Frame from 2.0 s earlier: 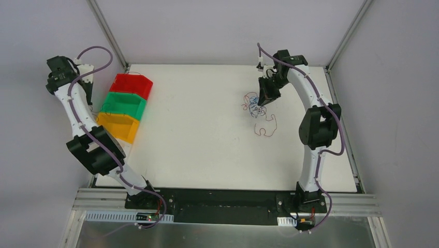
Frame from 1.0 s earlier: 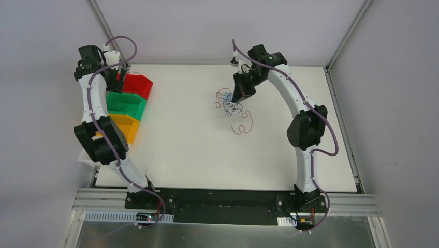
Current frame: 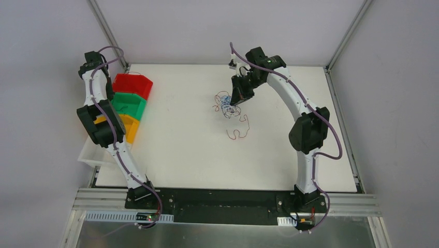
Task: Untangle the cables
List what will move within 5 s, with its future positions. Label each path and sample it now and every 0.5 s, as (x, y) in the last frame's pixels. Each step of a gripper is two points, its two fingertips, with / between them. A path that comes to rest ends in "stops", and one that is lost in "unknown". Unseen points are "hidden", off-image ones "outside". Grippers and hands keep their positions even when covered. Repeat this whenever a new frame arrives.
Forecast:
red cable: (232, 117) (232, 117) (233, 117) (234, 116) (235, 116) (235, 116) (235, 116) (236, 116) (232, 119) (230, 126) (230, 126)
blue cable: (226, 103) (227, 103) (228, 103) (229, 102) (230, 102) (230, 102) (231, 101) (232, 101) (226, 108) (222, 128) (222, 128)
long dark cable: (230, 110) (231, 110) (232, 109) (233, 109) (233, 109) (234, 109) (234, 108) (235, 108) (230, 115) (225, 132) (225, 132)
white cable: (229, 108) (230, 108) (230, 108) (232, 107) (233, 107) (233, 107) (233, 106) (235, 106) (229, 113) (224, 131) (224, 131)
white cable: (229, 108) (230, 108) (230, 108) (232, 107) (233, 107) (233, 107) (233, 106) (235, 106) (229, 113) (224, 131) (224, 131)
robot's left gripper: (103, 102)/(108, 102) (102, 104)/(107, 103) (102, 107)/(107, 107) (106, 108)/(108, 108) (110, 107)/(111, 107) (121, 106)/(122, 106) (130, 105)/(130, 105) (120, 101)/(131, 101) (165, 86)/(179, 90) (198, 121)/(208, 122) (209, 104)/(220, 105)
robot's right gripper: (231, 106)/(231, 106) (232, 106)/(232, 106) (232, 106)/(232, 106) (234, 105)/(234, 105) (234, 105)/(234, 105) (235, 105)/(235, 105) (236, 105)/(236, 105) (236, 104)/(236, 104) (231, 109)/(236, 108) (248, 131)/(255, 130) (245, 128)/(253, 126)

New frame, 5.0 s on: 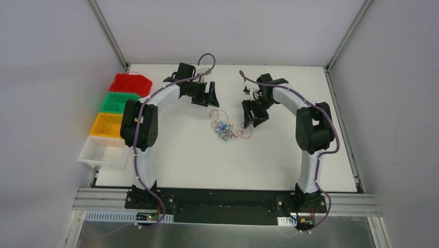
red cable: (230, 126) (231, 124) (231, 113) (220, 102) (218, 91) (216, 83) (209, 74) (209, 84) (208, 79) (214, 66) (215, 76)
blue cable: (222, 128) (222, 128) (226, 127) (246, 122) (255, 120) (255, 120) (254, 120) (217, 121) (216, 122) (225, 122) (229, 121)
long dark cable: (225, 132) (225, 132) (230, 131) (250, 126) (257, 125) (256, 125) (256, 123) (208, 122) (213, 128) (221, 125) (223, 124)
white cable: (224, 131) (224, 131) (228, 129) (248, 125) (256, 124) (255, 124) (255, 124) (211, 121) (214, 127) (223, 124) (227, 123)
white cable: (224, 131) (224, 131) (228, 129) (248, 125) (256, 124) (255, 124) (255, 124) (211, 121) (214, 127) (223, 124) (227, 123)
robot's left gripper: (208, 104)/(219, 105) (213, 114)/(218, 115) (192, 89)/(192, 89) (171, 66)/(172, 66) (198, 43)/(198, 44) (194, 35)/(195, 36) (168, 42)/(169, 42) (189, 80)/(190, 80) stops
robot's right gripper: (245, 127)/(253, 126) (247, 131)/(249, 131) (276, 120)/(276, 120) (287, 118)/(287, 118) (266, 106)/(278, 105) (218, 117)/(225, 106) (221, 86)/(221, 86) (217, 69)/(217, 69) (217, 66)/(217, 66) (220, 69)/(220, 69) (228, 80)/(228, 80)

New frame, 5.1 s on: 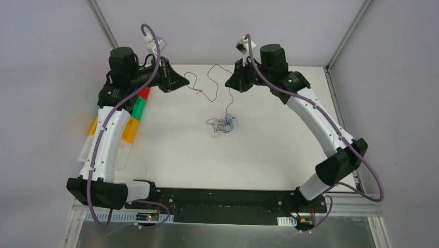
red cable: (214, 90) (222, 81) (216, 84) (215, 83) (196, 78) (155, 74) (131, 77) (130, 82) stops
robot's left gripper: (190, 80)/(190, 80) (207, 82)/(207, 83) (214, 80)/(219, 86) (216, 73)/(221, 78) (207, 70)/(208, 70) (145, 58)/(146, 58) (117, 64)/(118, 63) (116, 69)/(117, 69) (105, 67)/(106, 67) (121, 80)/(125, 78) (103, 65)/(122, 57)
robot's right gripper: (226, 84)/(226, 84) (217, 65)/(217, 65) (211, 68)/(211, 68) (208, 70)/(208, 70) (214, 65)/(218, 66) (234, 72)/(244, 75) (239, 82)/(250, 85) (242, 87)/(254, 91) (243, 90)/(255, 94) (244, 92)/(255, 97) (248, 102)/(260, 104)

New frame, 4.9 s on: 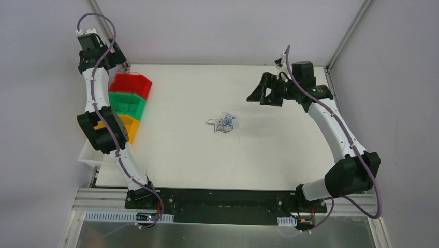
blue cable: (228, 121) (228, 121) (228, 121) (228, 121) (233, 117) (249, 118) (255, 120) stops
long dark cable: (222, 125) (222, 125) (222, 125) (220, 125) (206, 122) (162, 106) (171, 105) (219, 115) (219, 110) (225, 100) (219, 89)
white cable: (226, 123) (226, 123) (226, 124) (223, 124) (211, 123) (161, 110) (168, 111) (219, 121) (218, 112) (225, 109) (218, 97)
white cable: (226, 123) (226, 123) (226, 124) (223, 124) (212, 122) (158, 114) (162, 117) (218, 124) (216, 114) (224, 112) (216, 101)
robot's left gripper: (104, 66)/(123, 58) (158, 77)/(173, 75) (207, 115)/(215, 115) (210, 122)/(214, 123) (200, 119)/(201, 119) (153, 89)/(153, 89) (179, 86)/(180, 86) (220, 98)/(220, 98) (219, 98)/(219, 99) (221, 85)/(221, 86) (220, 75)/(221, 75)
robot's right gripper: (248, 99)/(260, 102) (244, 115)/(254, 117) (227, 118)/(236, 120) (224, 119)/(233, 120) (235, 118)/(235, 118) (262, 120)/(262, 120) (246, 107)/(258, 104) (232, 110)/(240, 100) (229, 111)/(238, 101) (224, 104)/(236, 95) (215, 98)/(231, 90)

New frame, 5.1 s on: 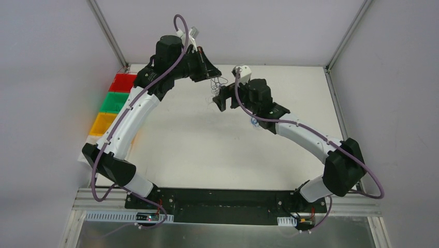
long dark cable: (218, 86) (223, 78) (224, 75) (216, 73) (204, 67) (192, 61) (162, 49) (134, 58) (119, 74) (118, 90) (119, 101)
white cable: (217, 95) (232, 102) (240, 109) (247, 120) (256, 127) (262, 127) (271, 129) (271, 124) (271, 118) (272, 116) (272, 114)
white cable: (215, 99) (231, 105) (240, 111) (244, 123) (249, 131) (255, 130) (260, 136) (263, 131) (265, 125) (266, 122) (268, 121)
robot's left gripper: (221, 73)/(222, 73) (225, 52)/(225, 52) (205, 29)/(206, 29) (191, 21)/(191, 20) (163, 9)/(164, 9) (142, 1)/(143, 0) outside (105, 9)/(106, 9) (95, 27)/(96, 27) (80, 30)/(81, 30) (96, 63)/(97, 63)
robot's right gripper: (213, 98)/(230, 90) (231, 96)/(231, 95) (239, 109)/(239, 109) (242, 119)/(244, 118) (257, 132)/(260, 131) (266, 136)/(269, 134) (274, 138)/(274, 138) (276, 133)/(276, 133) (275, 125)/(275, 125) stops

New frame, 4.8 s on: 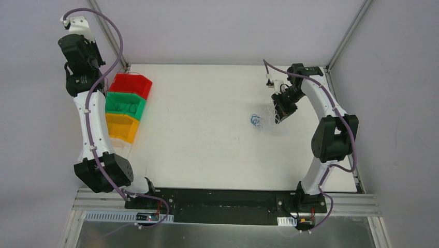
long dark cable: (117, 100) (123, 104) (126, 105) (126, 106) (126, 107) (126, 107) (126, 107) (126, 107) hidden hidden (126, 107)
white cable: (272, 114) (272, 114) (272, 115) (271, 115) (264, 109) (240, 89) (228, 99) (237, 95) (256, 84) (261, 83) (266, 83)
white cable: (268, 121) (268, 121) (268, 121) (266, 120) (260, 114) (234, 91) (223, 102) (222, 100) (191, 104) (155, 116) (118, 128)
robot's left gripper: (90, 52)/(91, 52) (109, 74)/(109, 74) (116, 95)/(117, 94) (106, 96)/(115, 96) (90, 79)/(114, 81) (164, 69)/(179, 79) (217, 95)/(222, 111) (220, 102)/(220, 102) (190, 88)/(191, 88) (139, 86)/(139, 86) (106, 121)/(107, 121)
robot's right gripper: (277, 122)/(277, 122) (276, 123)/(276, 123) (276, 124)/(276, 124) (275, 124)/(275, 124) (268, 119)/(268, 119) (237, 99)/(237, 99) (223, 112)/(223, 112) (231, 109)/(231, 109) (260, 92)/(260, 92) (264, 97)/(264, 97) (263, 97)/(263, 97)

